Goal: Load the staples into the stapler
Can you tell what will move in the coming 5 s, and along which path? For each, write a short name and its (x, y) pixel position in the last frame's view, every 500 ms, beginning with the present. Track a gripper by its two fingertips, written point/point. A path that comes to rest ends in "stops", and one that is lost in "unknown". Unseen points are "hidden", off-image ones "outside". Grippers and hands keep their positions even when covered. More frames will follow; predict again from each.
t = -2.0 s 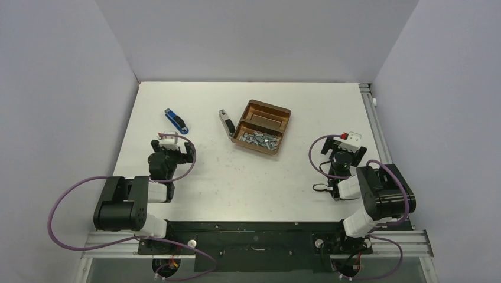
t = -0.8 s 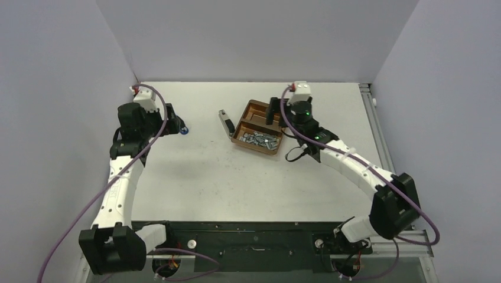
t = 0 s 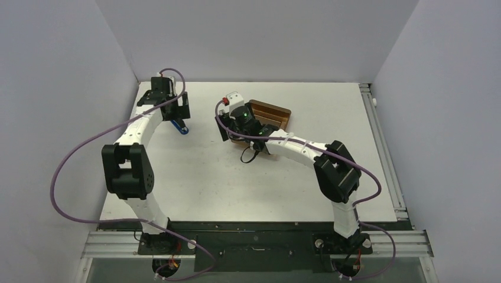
blue stapler: (176, 121) (176, 121) (176, 121) (178, 122) (182, 141) (188, 153) stops
grey stapler: (227, 123) (227, 123) (227, 123) (227, 123) hidden hidden hidden hidden (245, 183) hidden hidden
robot's left gripper: (166, 119)/(187, 117) (173, 122)/(188, 120) (173, 122)/(184, 120) (177, 122)/(181, 122) (179, 145)/(183, 144) (186, 159)/(190, 158) (180, 157)/(201, 155) (183, 151)/(204, 155) (207, 148)/(219, 168) (247, 179)/(237, 201) (253, 181)/(248, 189)
robot's right gripper: (225, 137)/(241, 127) (222, 130)/(238, 120) (221, 126)/(236, 117) (218, 130)/(232, 121) (220, 133)/(230, 128) (220, 141)/(224, 138) (227, 170)/(231, 167) (238, 186)/(245, 180) (247, 184)/(260, 175) (273, 193)/(285, 186) (273, 197)/(285, 190)

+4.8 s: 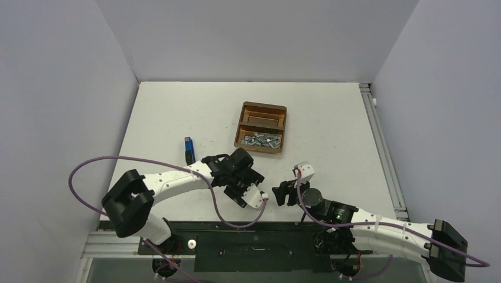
grey stapler: hidden hidden hidden hidden hidden hidden (248, 193) (240, 189) (236, 173) (235, 162) (234, 158)
robot's left gripper: (252, 180)/(243, 194) (253, 183)/(250, 186) (248, 180)/(245, 184) (242, 185)/(240, 189) (241, 187)/(239, 192) (239, 186)/(237, 191) (227, 170)/(226, 175) (212, 157)/(212, 157) (201, 135)/(209, 152) (176, 129)/(194, 143) (166, 131)/(186, 141)
robot's right gripper: (274, 196)/(286, 189) (271, 199)/(282, 191) (259, 205)/(268, 193) (252, 206)/(260, 191) (245, 205)/(252, 190) (247, 202)/(251, 196) (258, 210)/(261, 204) (259, 213)/(260, 211) (251, 203)/(253, 201) (239, 186)/(244, 183) (219, 180)/(235, 168)

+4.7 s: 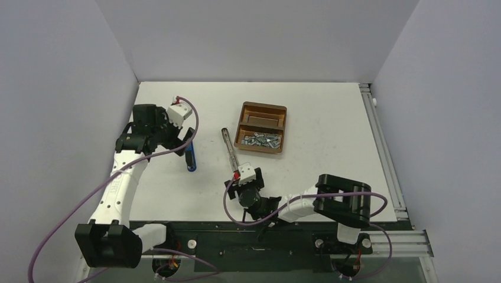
blue stapler: (190, 154) (190, 154) (190, 154) (190, 153) (198, 163) (205, 173) (211, 182) hidden hidden (224, 186) (225, 189)
robot's left gripper: (172, 131)/(190, 145) (153, 133)/(175, 139) (144, 135)/(167, 137) (143, 136)/(165, 137) (158, 154)/(176, 162) (186, 165)/(193, 188) (212, 177)/(203, 199) (221, 184)/(211, 195) (221, 187)/(216, 191) (226, 184)/(223, 188) (226, 189)/(223, 193)
robot's right gripper: (232, 186)/(247, 177) (195, 178)/(211, 164) (181, 179)/(195, 164) (190, 172)/(193, 168) (208, 184)/(210, 180) (221, 204)/(227, 193) (232, 209)/(241, 196) (238, 211)/(246, 200) (236, 210)/(244, 199) (231, 214)/(237, 200) (229, 212)/(235, 198)

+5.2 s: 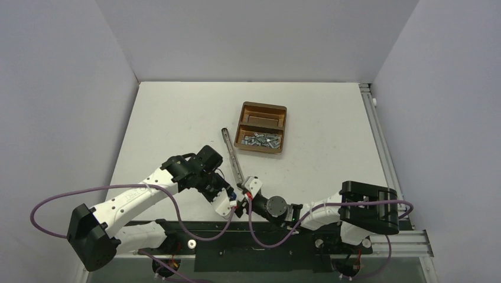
blue stapler: (225, 190) (228, 191) (230, 193) (227, 193) (222, 189) hidden (206, 178) (214, 189) (221, 195) (227, 197) (223, 194)
robot's left gripper: (226, 191)/(223, 195) (226, 192)/(222, 196) (225, 191)/(222, 195) (216, 181)/(214, 186) (192, 154)/(193, 160) (199, 162)/(199, 168) (213, 185)/(210, 190) (216, 187)/(213, 193) (216, 188)/(213, 193) (209, 179)/(207, 185) (197, 170)/(196, 176)
robot's right gripper: (228, 205)/(236, 191) (225, 204)/(231, 192) (233, 207)/(237, 201) (237, 208)/(239, 203) (237, 214)/(237, 213) (232, 212)/(235, 205) (214, 202)/(220, 184) (213, 208)/(218, 193) (220, 210)/(223, 201) (232, 214)/(236, 205) (240, 212)/(242, 209)

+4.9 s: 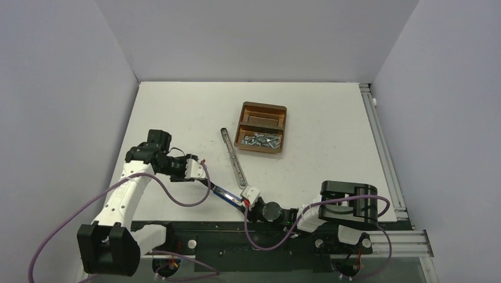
blue stapler: (223, 194) (219, 192) (213, 188) (213, 186) (214, 185) (214, 184) (210, 174) (208, 163) stops
robot's left gripper: (197, 171)/(196, 177) (190, 158)/(189, 168) (184, 148)/(187, 168) (183, 156)/(188, 174) (194, 143)/(205, 159) (185, 146)/(198, 161) (181, 116)/(200, 130) (172, 122)/(193, 134) (171, 125)/(192, 137) (170, 125)/(192, 137) (183, 146)/(201, 156)
robot's right gripper: (240, 212)/(242, 209) (240, 214)/(242, 211) (234, 213)/(236, 210) (233, 212)/(235, 210) (233, 210)/(235, 208) (233, 210)/(235, 208) (226, 202)/(228, 201) (218, 188)/(220, 187) (212, 187)/(220, 183) (222, 162)/(231, 158) (263, 135)/(272, 132)

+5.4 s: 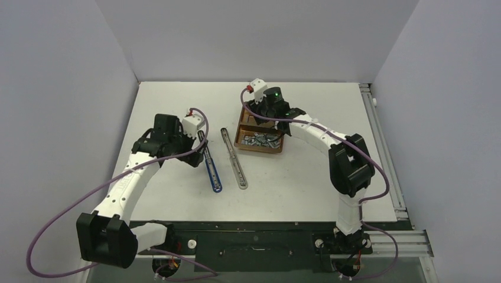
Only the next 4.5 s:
brown tray of staples: (261, 127) (261, 127) (261, 127) (261, 127) (261, 127) (261, 127) (272, 133) (283, 139) (294, 147) (305, 156)
robot's right gripper: (255, 121)/(261, 116) (255, 136)/(258, 130) (255, 136)/(258, 131) (256, 135)/(259, 131) (256, 136)/(260, 130) (254, 136)/(258, 130) (260, 132)/(262, 130) (280, 140)/(282, 139) (302, 158)/(305, 157) (305, 162)/(309, 162)

